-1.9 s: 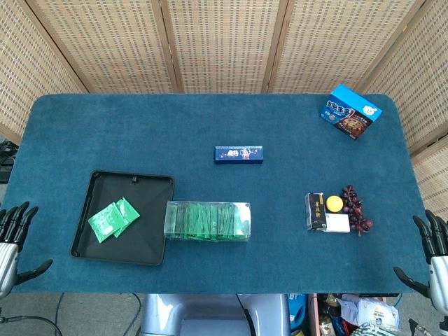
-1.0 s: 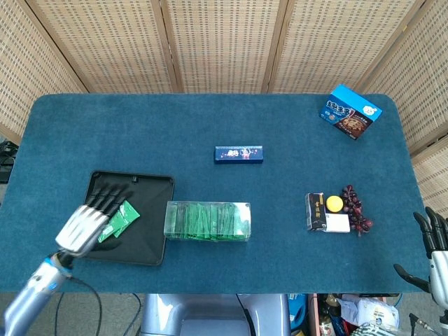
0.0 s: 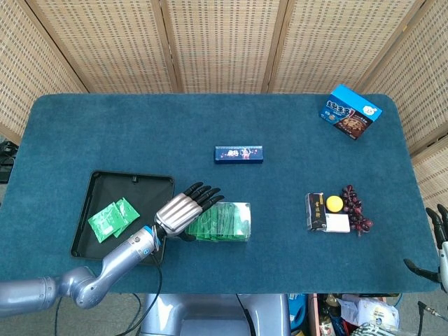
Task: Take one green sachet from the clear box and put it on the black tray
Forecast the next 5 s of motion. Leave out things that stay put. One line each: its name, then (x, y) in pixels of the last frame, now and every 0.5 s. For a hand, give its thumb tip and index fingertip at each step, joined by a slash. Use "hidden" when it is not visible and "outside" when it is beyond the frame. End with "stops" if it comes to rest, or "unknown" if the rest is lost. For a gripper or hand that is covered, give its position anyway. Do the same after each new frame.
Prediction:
clear plastic box with hinged lid: (207, 221) (208, 220) (208, 221) (208, 218) (208, 216) (208, 215) (208, 216) (207, 217) (208, 210) stops
left robot hand: (195, 239)/(224, 197) (200, 233)/(225, 198) (199, 222)/(222, 187) (192, 201)/(210, 170) (182, 197)/(195, 173) (178, 194)/(188, 182) (177, 198)/(185, 190) (178, 199)/(186, 191) (171, 195)/(176, 184) (162, 185)/(165, 176) (181, 192)/(190, 183)
right robot hand: (404, 260)/(426, 208) (404, 260)/(426, 208) (401, 261)/(421, 209) (400, 261)/(420, 209) (399, 261)/(418, 209) (398, 261)/(417, 209) (398, 261)/(417, 210) stops

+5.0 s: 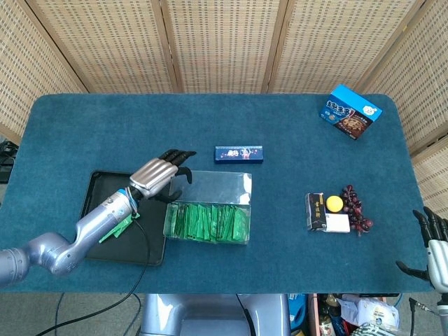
left robot hand: (181, 192)/(190, 183) (201, 212)/(209, 205) (213, 224)/(220, 219) (214, 227)/(221, 224) (212, 228)/(219, 224) (209, 227)/(216, 223) (207, 226)/(214, 222) (209, 227)/(216, 223) (210, 228)/(218, 223) (213, 226)/(217, 223) (214, 224)/(217, 222)

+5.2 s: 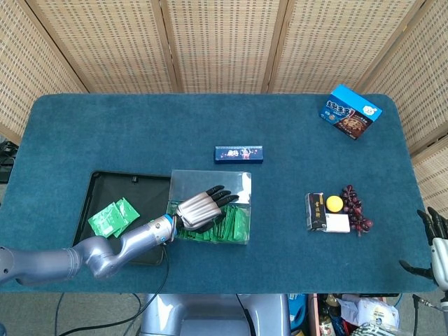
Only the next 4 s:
green sachet: (217, 224) (218, 224) (218, 221) (214, 209) (187, 195) (117, 196) (105, 210) (117, 213) (117, 213)
left robot hand: (214, 223)/(218, 221) (215, 221)/(219, 218) (218, 213)/(221, 211) (214, 200)/(217, 198) (185, 186)/(188, 184) (115, 188)/(118, 182) (98, 201)/(103, 188) (87, 202)/(93, 156) (55, 221)/(38, 169)
right robot hand: (399, 261)/(417, 210) (399, 261)/(417, 210) (398, 261)/(417, 211) (398, 262)/(415, 211) (396, 263)/(412, 212) (390, 265)/(404, 213) (388, 265)/(401, 214) stops

